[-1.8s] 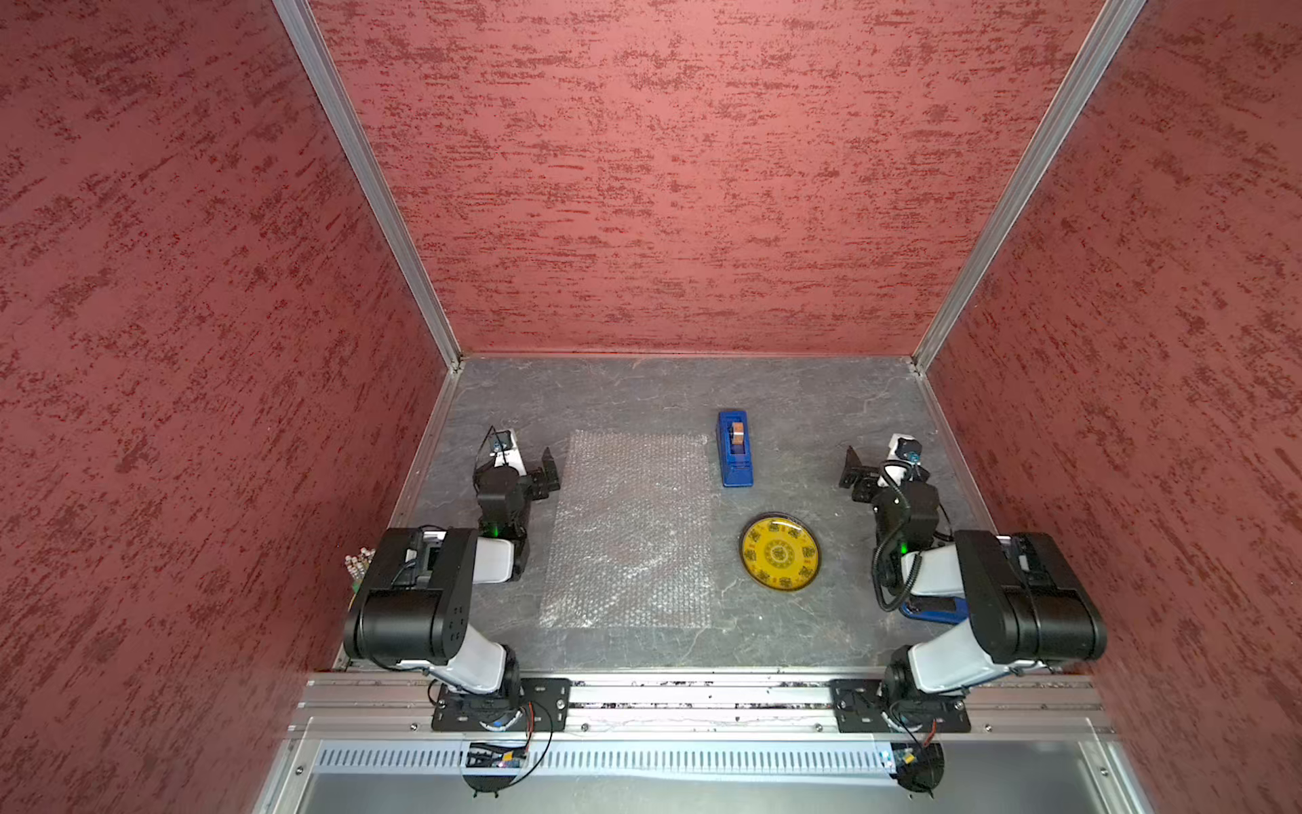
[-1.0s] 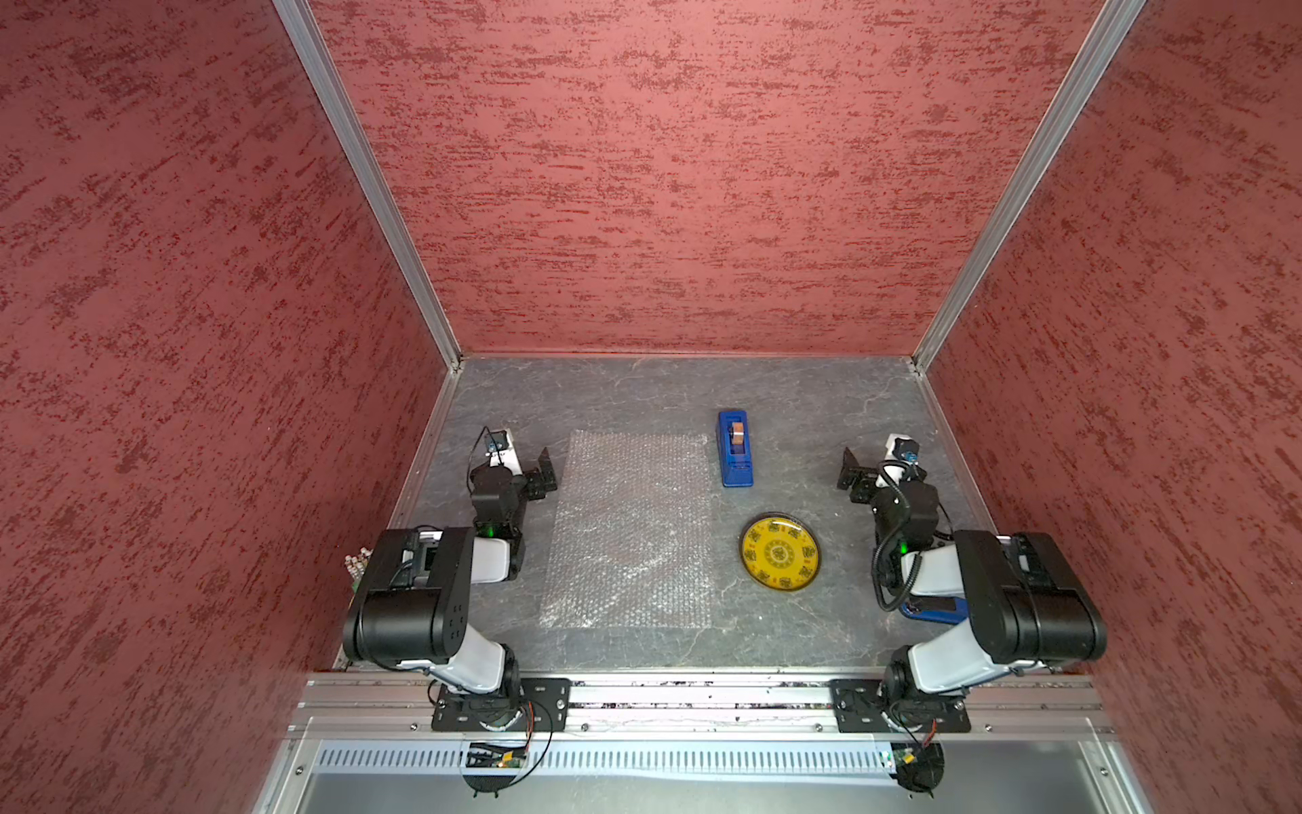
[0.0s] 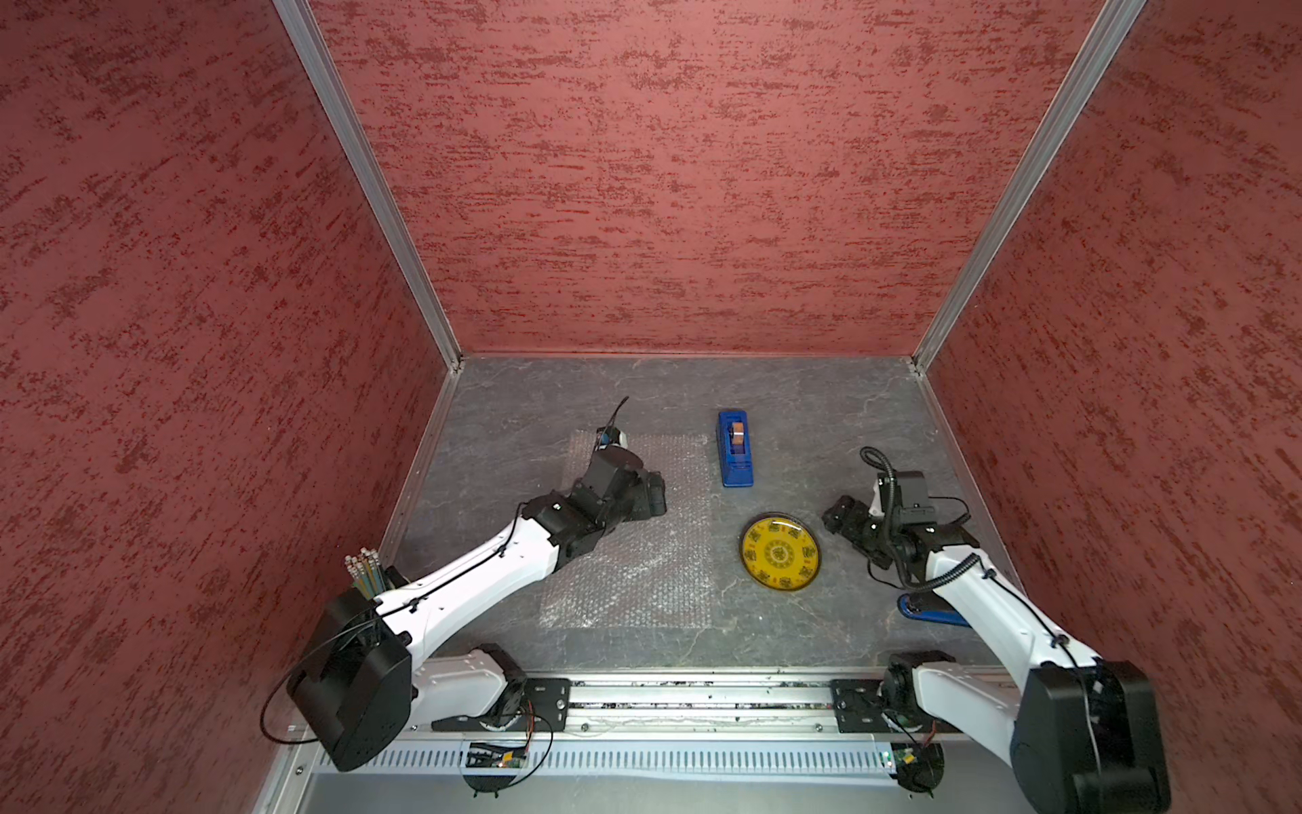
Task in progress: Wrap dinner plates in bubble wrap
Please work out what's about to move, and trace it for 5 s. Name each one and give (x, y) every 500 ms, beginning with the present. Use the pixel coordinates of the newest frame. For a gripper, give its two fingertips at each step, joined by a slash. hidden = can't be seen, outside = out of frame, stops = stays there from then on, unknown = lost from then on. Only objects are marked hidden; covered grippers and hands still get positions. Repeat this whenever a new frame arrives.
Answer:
yellow patterned plate: (779, 551) (779, 551) (781, 538) (708, 532) (652, 525) (628, 523) stops
robot's left gripper: (616, 488)/(662, 482) (607, 515)/(649, 504) (597, 515)/(637, 497) (595, 496)/(633, 475) (582, 510)/(615, 489) (583, 510)/(613, 489) (587, 515)/(616, 495) (593, 512)/(619, 493) (588, 518)/(613, 499) (587, 521)/(609, 502) (583, 530)/(601, 513)
robot's right gripper: (824, 516)/(857, 539) (804, 546)/(819, 556) (815, 548)/(816, 549) (757, 525)/(757, 525) (664, 514)/(664, 514) (663, 513)/(663, 513) (651, 514)/(684, 518) (718, 593)/(729, 594) (711, 607)/(722, 608) (710, 602)/(710, 602) (650, 536)/(650, 536)

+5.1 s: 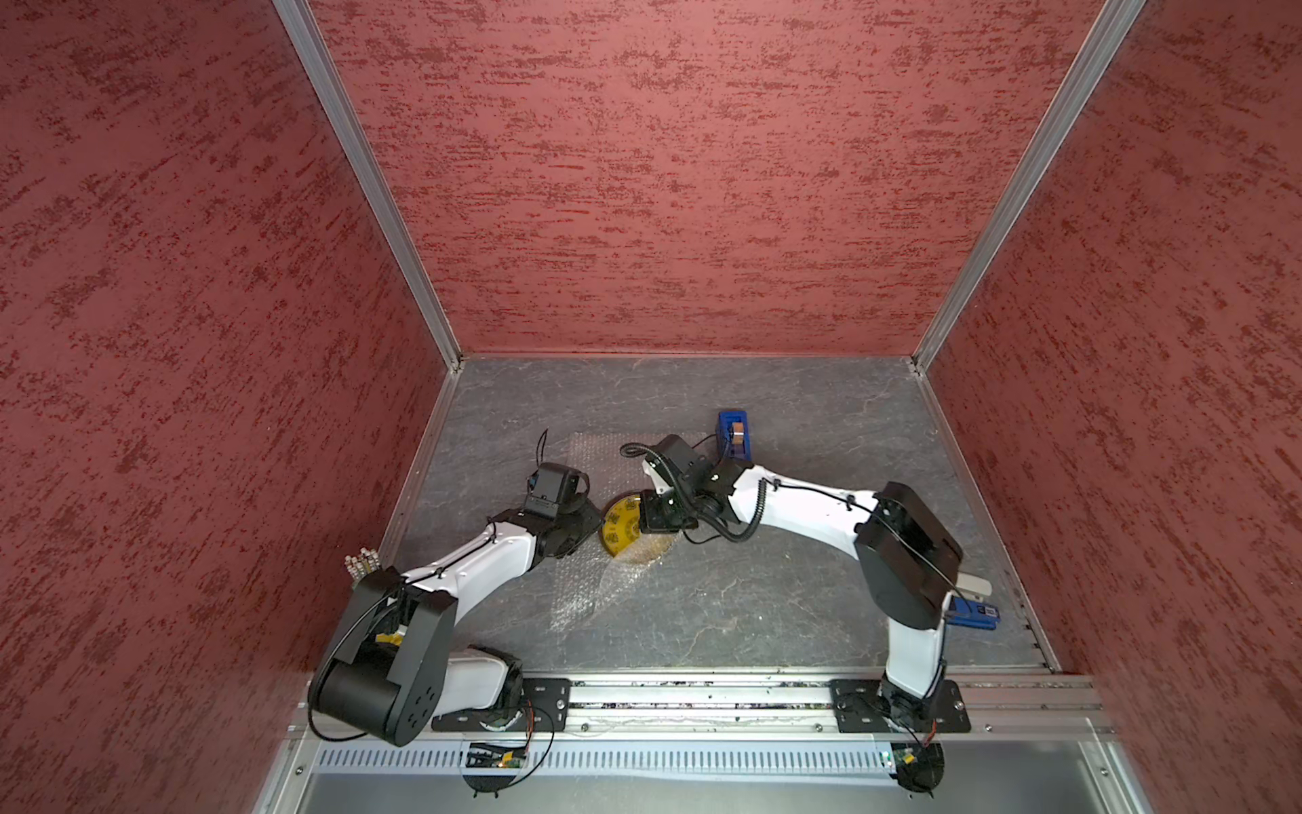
robot's left gripper: (585, 529)/(601, 514) (611, 520)/(618, 514) (621, 526)/(625, 522) (614, 523)/(617, 520) (603, 518)/(615, 504) (560, 456)/(571, 441) (567, 454)/(575, 445) (595, 447)/(595, 447) (623, 489)/(623, 488) (622, 532)/(622, 532) (624, 529)/(624, 529)
robot's right gripper: (641, 524)/(641, 524) (628, 512)/(629, 512) (614, 505)/(632, 507) (638, 505)/(640, 505) (641, 518)/(641, 518) (639, 517)/(639, 517) (638, 516)/(638, 516) (636, 516)/(636, 516) (635, 515)/(635, 515) (633, 516)/(633, 516) (650, 512)/(654, 513)

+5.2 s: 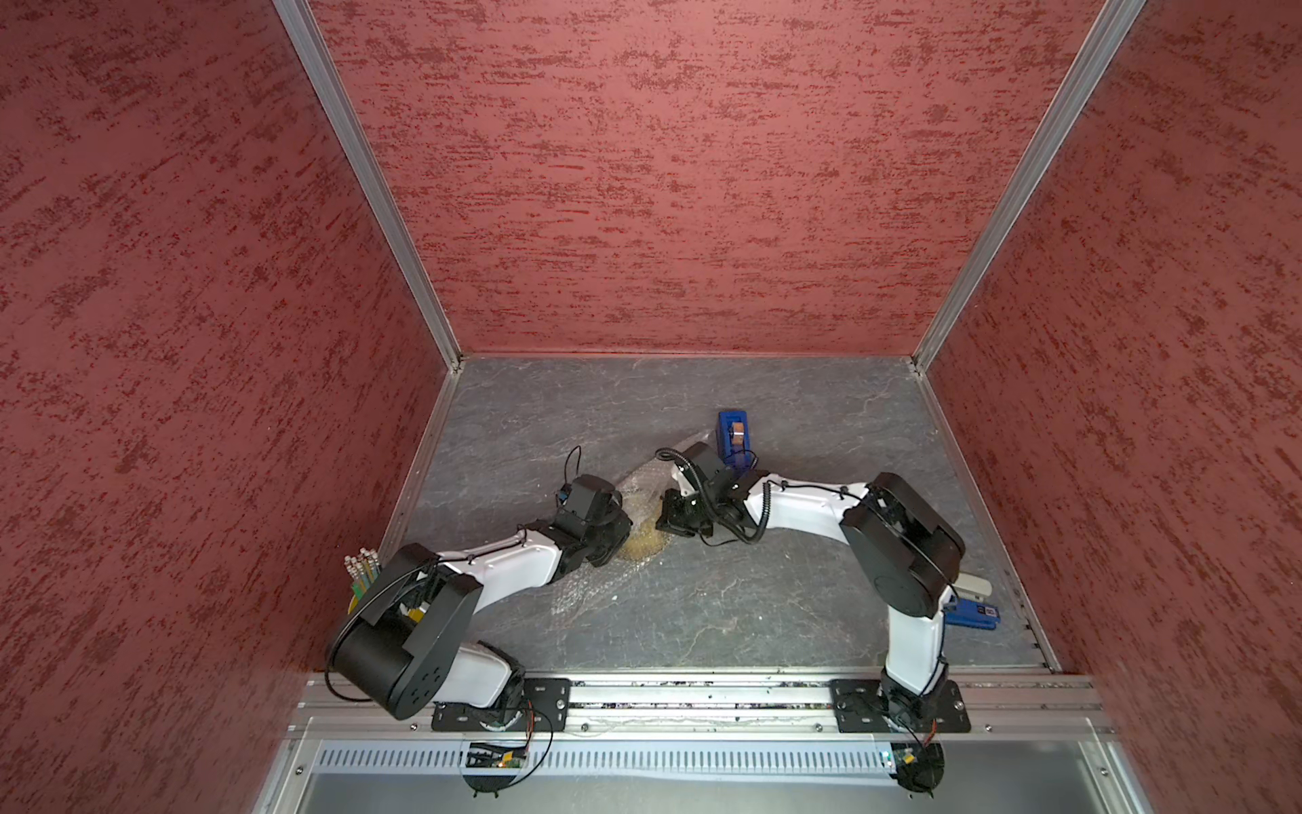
robot's right gripper: (657, 525)/(658, 526) (659, 529)/(659, 529) (659, 526)/(659, 526) (634, 471)/(635, 471) (642, 509)/(642, 509) (641, 511)/(641, 511) (649, 517)/(651, 517) (663, 540)/(664, 540) (660, 510)/(671, 512) (680, 431)/(701, 435) (680, 434)/(696, 436)

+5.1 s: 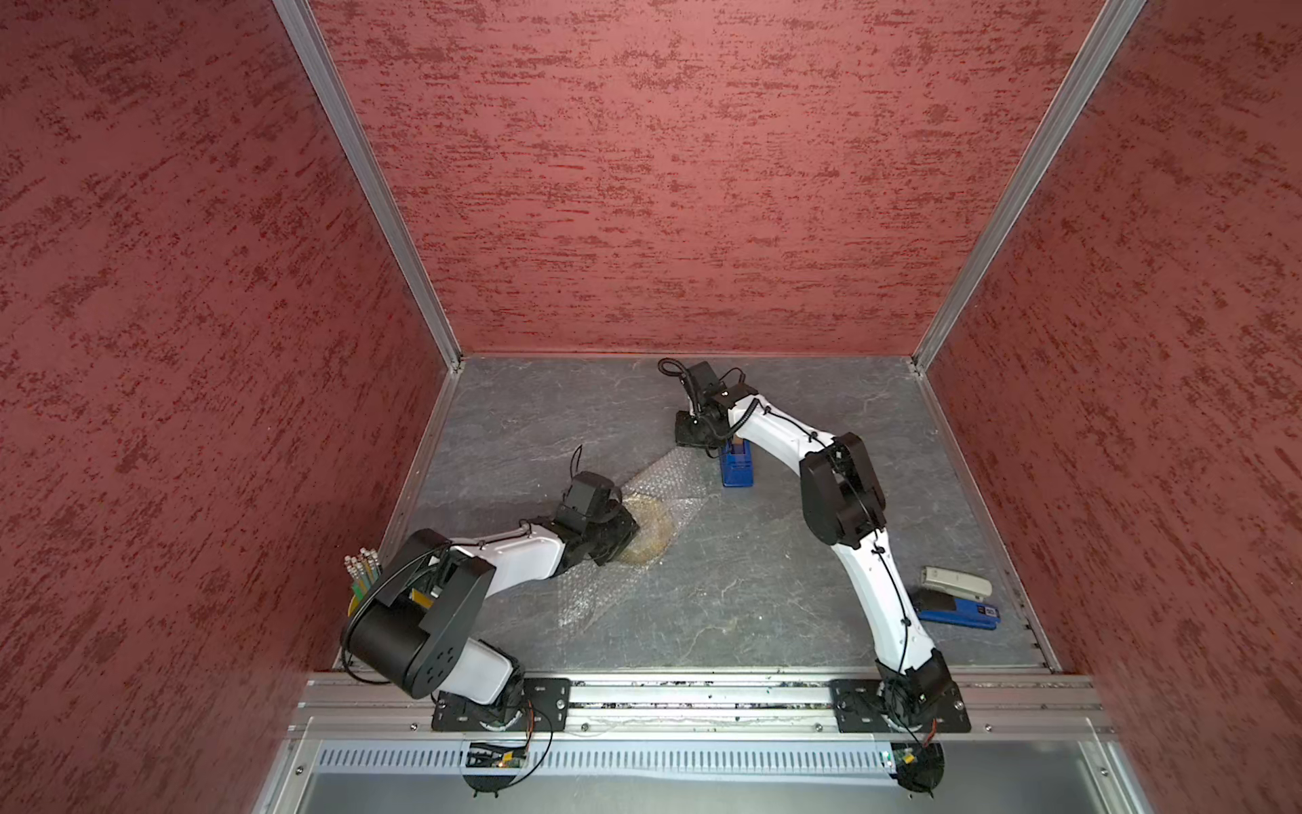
clear bubble wrap sheet: (635, 529) (635, 527) (629, 534) (622, 544) stops
robot's left gripper: (634, 532)/(638, 527) (634, 532)/(637, 528) (635, 532)/(637, 528) (629, 536)/(631, 532) (612, 541)/(612, 540) (613, 540)/(613, 539) (609, 532)/(612, 527) (610, 527)/(611, 526) (611, 527)/(611, 527) (611, 528)/(611, 528) (617, 526)/(620, 522)
robot's right gripper: (681, 437)/(697, 439) (688, 432)/(689, 432) (642, 459)/(642, 459) (642, 520)/(642, 520) (639, 517)/(639, 517) (609, 524)/(609, 524) (614, 543)/(614, 543) (614, 542)/(614, 542) (613, 501)/(631, 505) (635, 525)/(642, 526) (631, 553)/(639, 553)

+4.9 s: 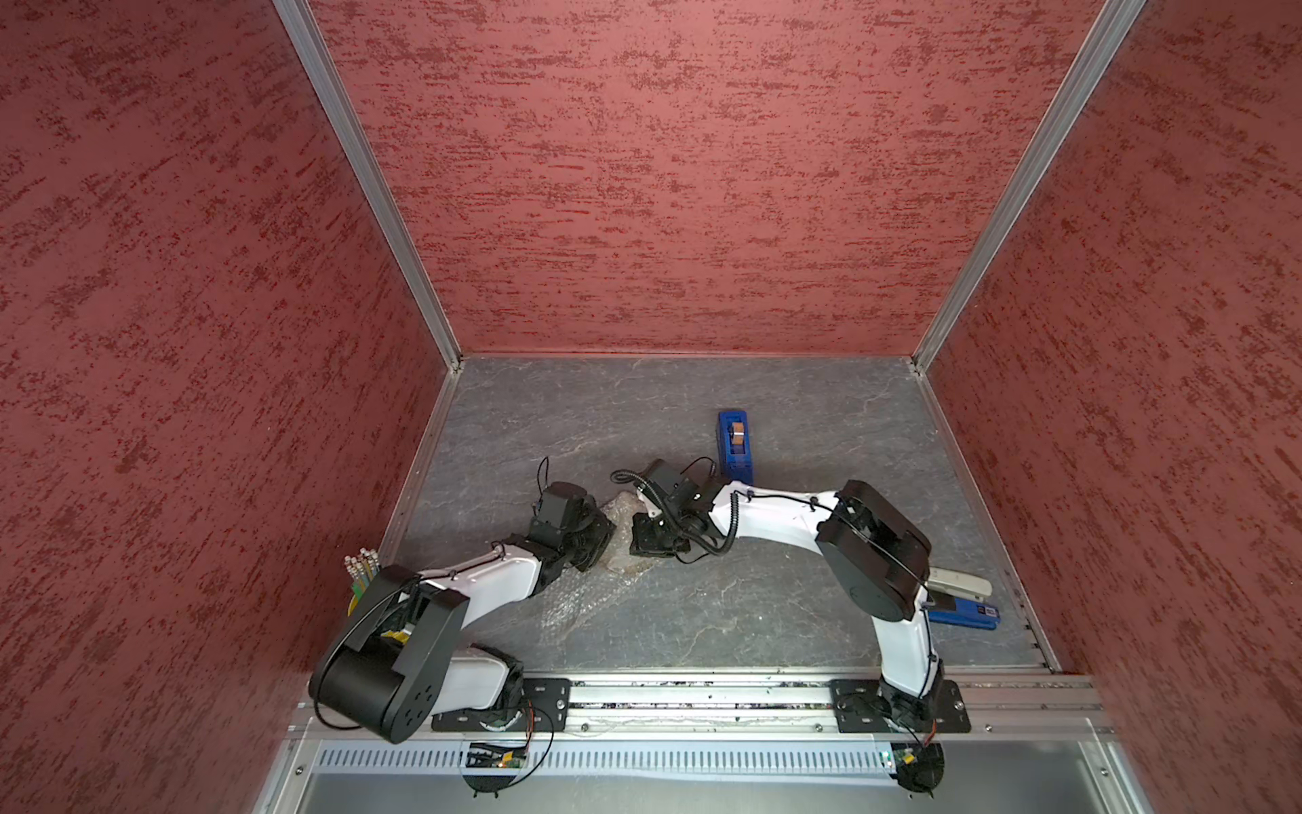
clear bubble wrap sheet: (618, 551) (616, 551) (614, 551) (614, 551) (643, 554) (643, 556) (643, 558) (643, 562) (645, 564) stops
robot's left gripper: (614, 530)/(615, 526) (636, 526)/(636, 525) (630, 525)/(630, 525) (626, 522)/(626, 522) (621, 519)/(622, 517) (623, 520)/(624, 518) (622, 522)/(623, 520) (622, 524)/(623, 521) (618, 527)/(622, 520) (632, 526)/(638, 519) (641, 532)/(644, 529)
robot's right gripper: (631, 553)/(640, 553) (635, 552)/(639, 552) (640, 552)/(658, 552) (638, 567)/(648, 568) (658, 501)/(668, 500) (640, 518)/(659, 515) (637, 541)/(652, 536) (639, 549)/(651, 544) (645, 552)/(645, 552) (647, 578)/(647, 578) (644, 572)/(644, 572)

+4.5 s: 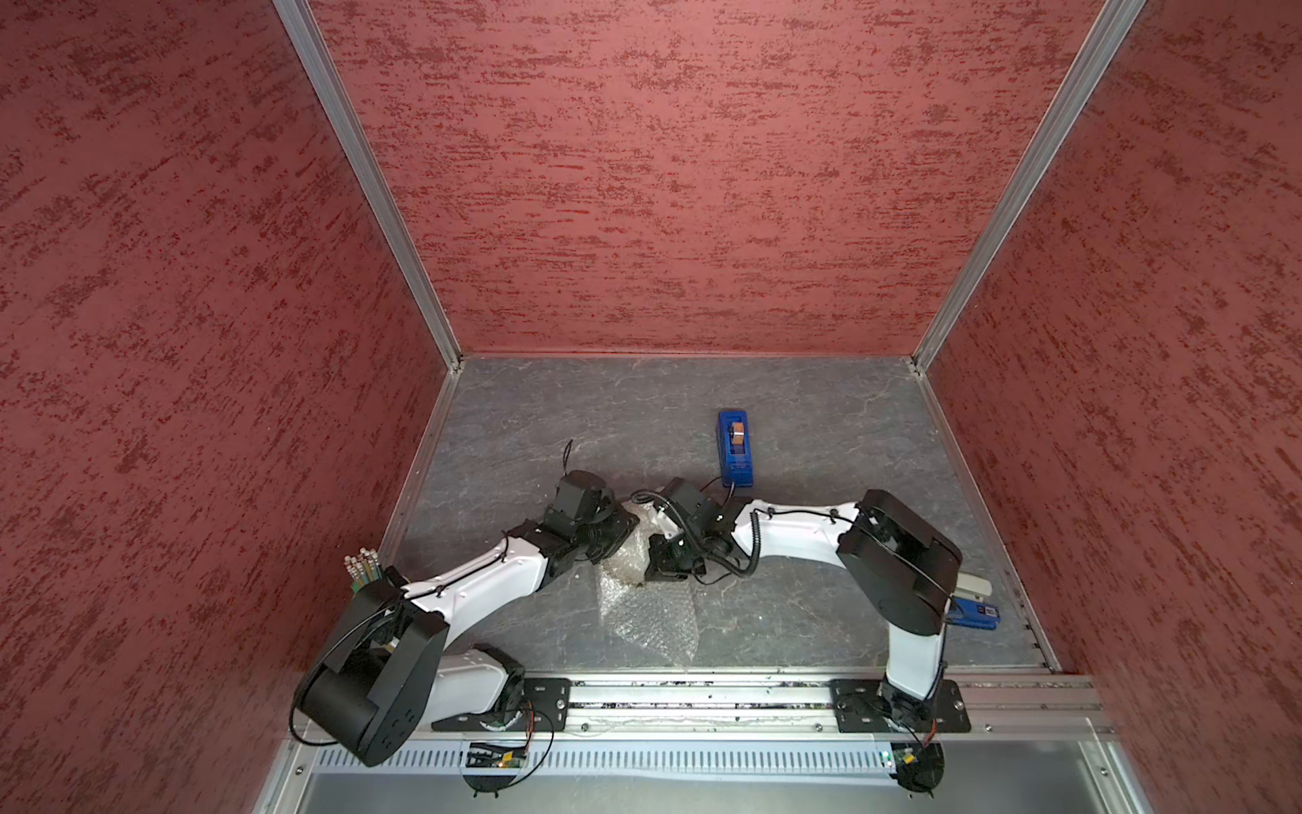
yellow patterned plate: (637, 549) (639, 546) (642, 543) (643, 541) (642, 540) (641, 534) (639, 529) (632, 521) (631, 519) (626, 513) (622, 511)
clear bubble wrap sheet: (645, 578) (643, 574) (642, 569) (641, 568) (641, 561) (641, 541) (639, 531) (632, 521) (631, 519) (626, 512) (623, 509)
robot's right gripper: (647, 578)/(647, 578) (644, 572)/(644, 572) (646, 569)/(666, 569) (669, 658)/(691, 656) (675, 647)/(675, 647) (640, 519)/(640, 519) (634, 516)/(634, 516) (626, 510)/(626, 510) (624, 508)/(624, 508) (614, 484)/(629, 490) (600, 445)/(609, 446)

